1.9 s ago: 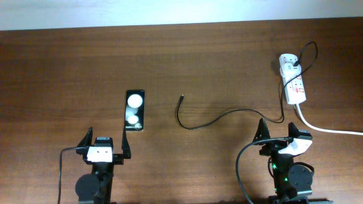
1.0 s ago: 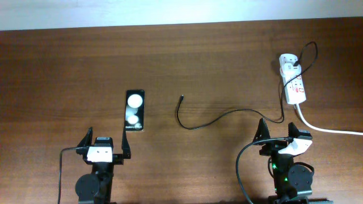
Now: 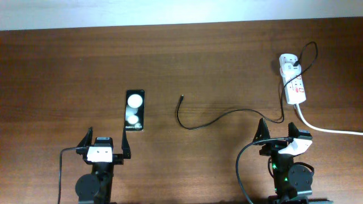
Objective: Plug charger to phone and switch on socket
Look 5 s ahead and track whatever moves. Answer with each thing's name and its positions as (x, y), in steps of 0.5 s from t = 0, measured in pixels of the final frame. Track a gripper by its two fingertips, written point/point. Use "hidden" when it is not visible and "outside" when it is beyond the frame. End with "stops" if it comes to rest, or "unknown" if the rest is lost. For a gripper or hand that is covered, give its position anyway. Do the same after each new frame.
robot's left gripper: (92, 129)/(123, 129) (93, 129)/(124, 129) (97, 119)/(128, 123) (117, 84)/(144, 89) (122, 103)/(147, 102) (122, 110)/(146, 108) (124, 115)/(146, 113) (128, 115)/(147, 114) (127, 117)/(147, 115) (128, 115)/(147, 113) (128, 107)/(147, 105)

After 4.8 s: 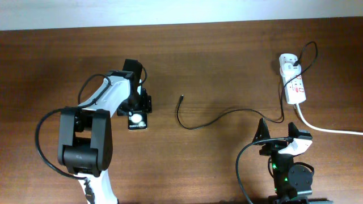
black smartphone: (137, 109) (137, 105) (137, 103) (137, 103) (138, 103) (138, 97) (143, 88) (151, 89) (157, 89) (162, 87) (166, 85)
robot's left gripper: (128, 114)/(147, 112) (127, 104)/(147, 102) (128, 104)/(150, 102) (130, 106)/(148, 104) (130, 106)/(148, 105) (129, 98)/(147, 96) (137, 89)/(155, 86) (146, 92)/(163, 86) (153, 94)/(168, 84) (157, 93)/(169, 78) (161, 92)/(170, 76)

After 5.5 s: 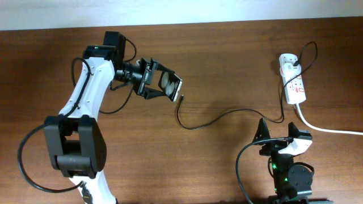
robot's right gripper: (262, 119)/(290, 123) (262, 119)/(290, 123) (262, 119)/(290, 123) (262, 119)/(290, 123) (262, 119)/(290, 123) (268, 105)/(298, 111) (277, 95)/(294, 110) (270, 87)/(292, 95) (251, 85)/(272, 89) (244, 82)/(265, 88) (213, 84)/(231, 87)

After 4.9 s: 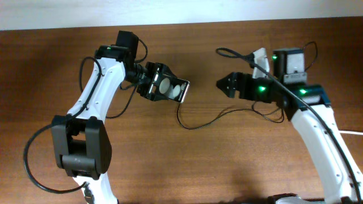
black smartphone: (171, 88) (170, 88) (173, 90) (174, 91) (175, 91) (173, 96) (196, 87) (232, 77) (243, 72) (232, 68) (216, 63)
robot's left gripper: (168, 97)/(175, 78) (167, 98)/(174, 78) (172, 99)/(179, 81) (173, 100)/(181, 81) (173, 100)/(181, 81) (176, 88)/(177, 84) (175, 90)/(178, 85) (173, 88)/(181, 80) (176, 84)/(185, 75) (189, 66)/(196, 57) (193, 64)/(199, 52)
robot's right gripper: (218, 84)/(237, 87) (188, 87)/(202, 90) (176, 91)/(186, 93) (177, 89)/(184, 91) (179, 90)/(182, 90) (177, 92)/(177, 92) (201, 84)/(201, 84) (248, 74)/(248, 75) (247, 75)/(247, 75) (230, 67)/(230, 67) (221, 66)/(221, 66)

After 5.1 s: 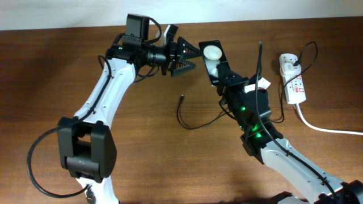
black smartphone: (214, 62) (211, 63) (208, 64) (206, 64) (207, 64) (205, 64) (187, 66) (158, 70) (143, 67) (132, 67) (123, 68)
robot's left gripper: (195, 65)/(202, 53) (200, 63)/(206, 53) (205, 62)/(210, 54) (206, 60)/(209, 56) (207, 58)/(208, 57) (206, 57)/(207, 57) (190, 67)/(190, 67) (162, 69)/(162, 68) (141, 60)/(142, 60) (122, 60)/(123, 59) (122, 63)/(123, 62)
robot's right gripper: (219, 67)/(219, 67) (210, 70)/(210, 71) (209, 70)/(209, 70) (209, 69)/(209, 69) (210, 68)/(210, 68) (208, 66)/(206, 73) (211, 80)/(213, 89) (196, 90)/(218, 96) (189, 84)/(216, 85) (186, 83)/(202, 87) (178, 96)/(188, 98)

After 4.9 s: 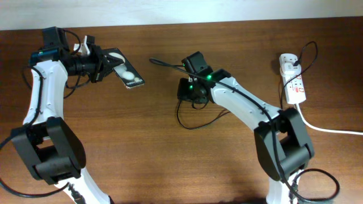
black smartphone: (123, 68) (123, 68) (123, 68) (123, 68) (123, 68) (127, 66) (147, 59) (167, 52) (178, 46) (178, 43) (177, 41)
black charger cable: (255, 111) (255, 111) (258, 112) (264, 113) (262, 112) (257, 108) (258, 109) (259, 109) (258, 109) (255, 108) (252, 107)
robot's left gripper: (122, 63)/(123, 62) (122, 63)/(123, 62) (122, 63)/(122, 62) (122, 63)/(122, 62) (122, 63)/(122, 62) (124, 63)/(124, 62) (151, 51)/(152, 50) (170, 47)/(170, 46) (182, 33)/(182, 33) stops
robot's right gripper: (178, 94)/(188, 96) (176, 100)/(185, 102) (185, 101)/(185, 101) (191, 102)/(193, 102) (186, 104)/(186, 104) (185, 86)/(185, 86) (217, 82)/(217, 82) (220, 93)/(220, 93) (186, 86)/(187, 86) (184, 81)/(184, 81) (184, 81)/(185, 81)

